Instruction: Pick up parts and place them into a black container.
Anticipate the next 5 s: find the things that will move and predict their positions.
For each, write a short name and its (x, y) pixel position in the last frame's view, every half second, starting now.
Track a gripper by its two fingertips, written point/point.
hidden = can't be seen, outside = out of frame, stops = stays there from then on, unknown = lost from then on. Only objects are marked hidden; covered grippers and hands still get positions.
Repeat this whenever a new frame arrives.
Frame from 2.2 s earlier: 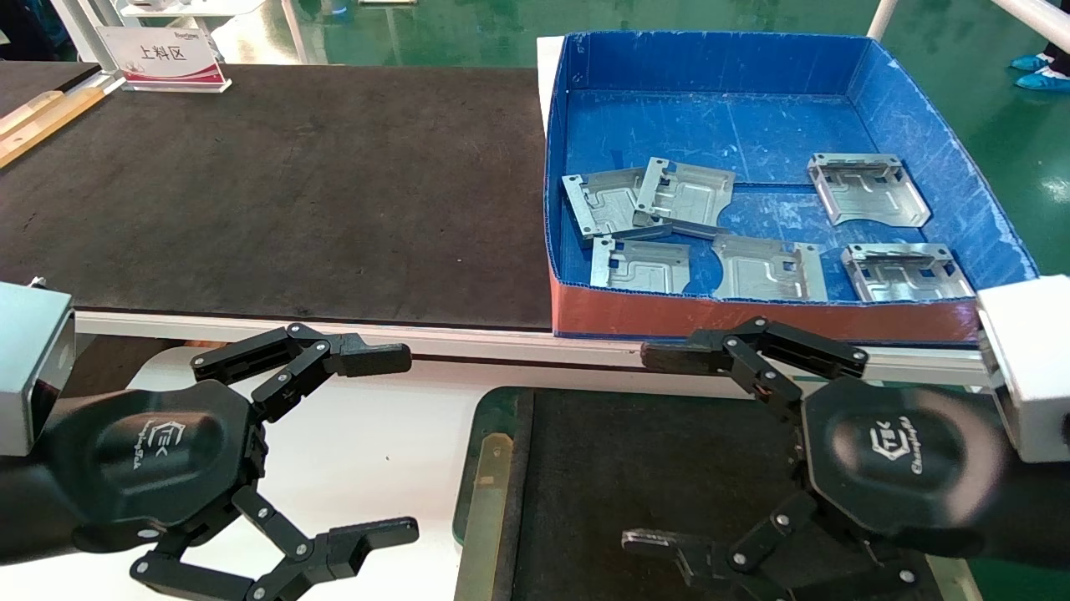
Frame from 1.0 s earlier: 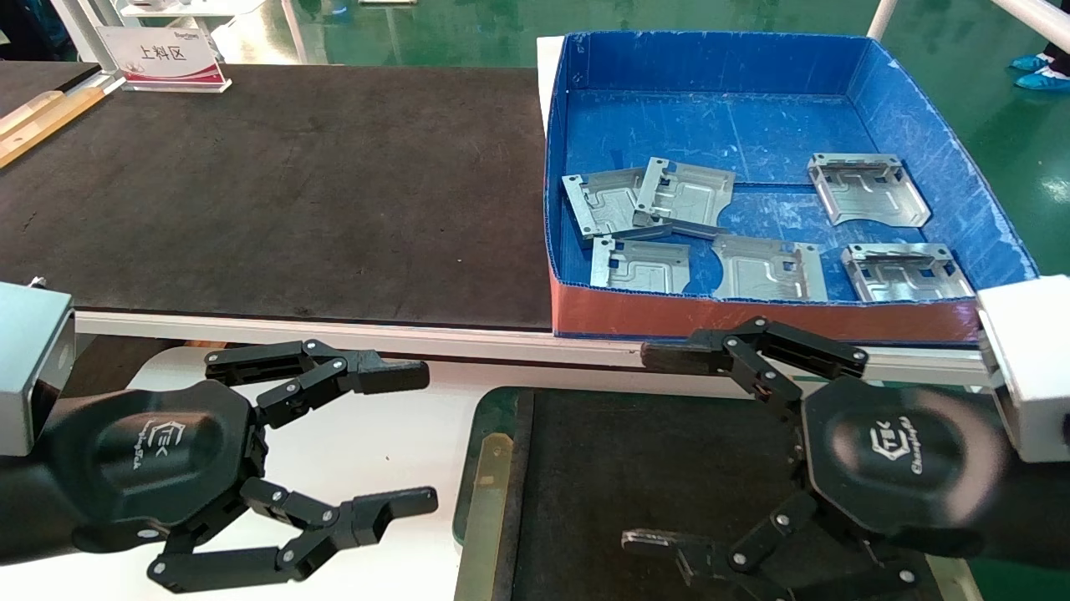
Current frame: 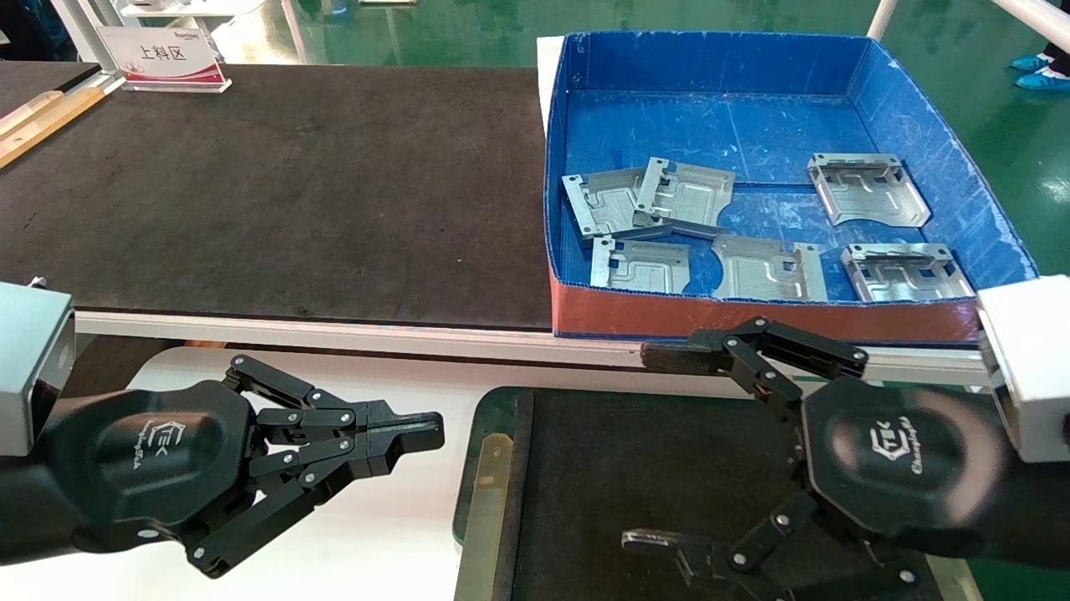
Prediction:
left gripper: (443, 424)/(443, 436) (443, 416)/(445, 444) (436, 387)/(443, 479) (418, 364)/(426, 518) (410, 357)/(416, 529) stops
right gripper: (642, 356)/(624, 541) (642, 356)/(624, 541) (642, 356)/(624, 541) (729, 204)/(679, 297) (814, 95)/(742, 145) (827, 124)/(759, 162) (840, 152)/(776, 179) (853, 180)/(792, 195) (841, 182)/(800, 193) (830, 183)/(808, 190) (828, 179)/(819, 184)

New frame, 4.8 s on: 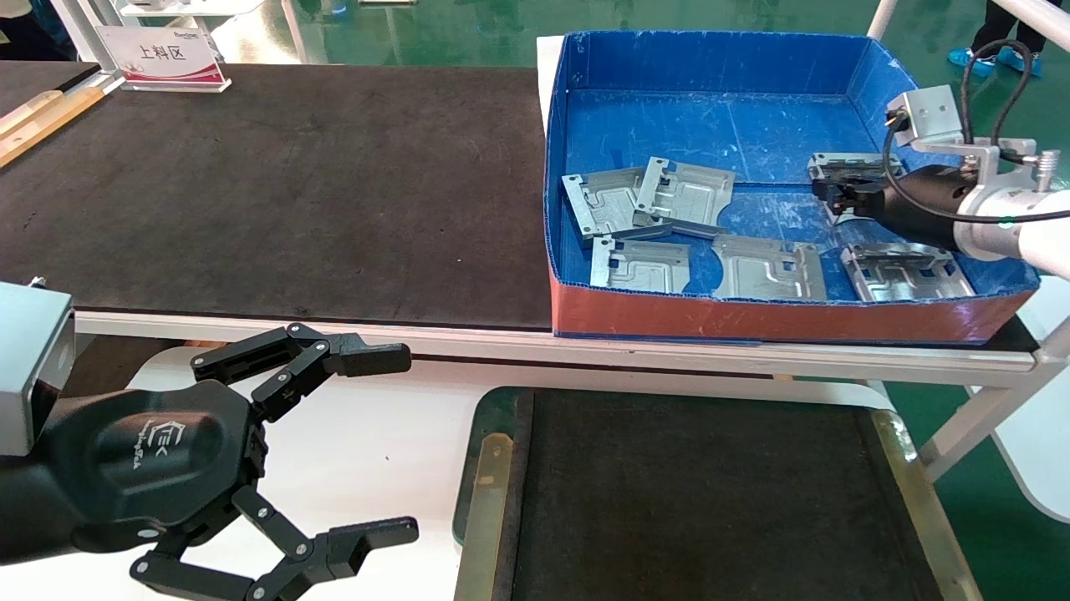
silver metal bracket: (868, 189) (874, 176) (889, 125) (839, 114) (773, 254) (714, 460) (669, 578) (628, 543) (612, 509) (602, 477) (588, 477)
right gripper: (823, 184)/(813, 189) (836, 172)/(828, 177) (855, 130)/(849, 135) (819, 121)/(815, 128) (767, 272)/(764, 280) (713, 493)/(710, 504) (672, 599)/(670, 599) (625, 580)/(623, 587) (605, 549)/(605, 556) (594, 513)/(594, 519) (580, 514)/(580, 521)

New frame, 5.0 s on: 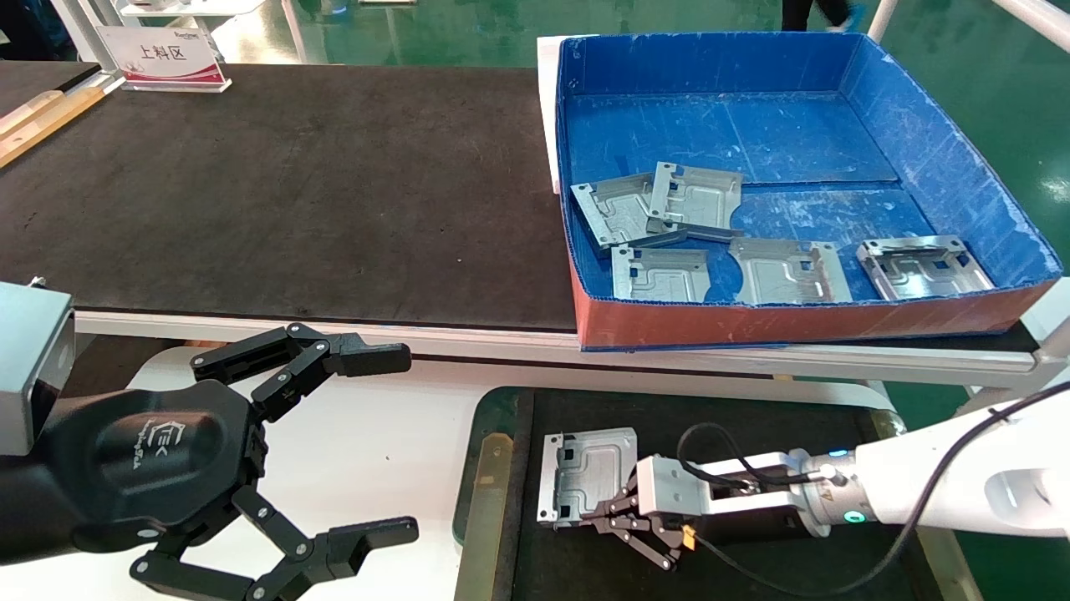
right gripper: (580, 514)/(580, 521) (572, 501)/(572, 507) (573, 494)/(573, 501) (565, 486)/(565, 499) (563, 445)/(562, 490) (560, 404)/(559, 481) (562, 318)/(551, 439) (571, 299)/(557, 439) (584, 304)/(569, 453) (603, 322)/(586, 483) (622, 340)/(604, 512)

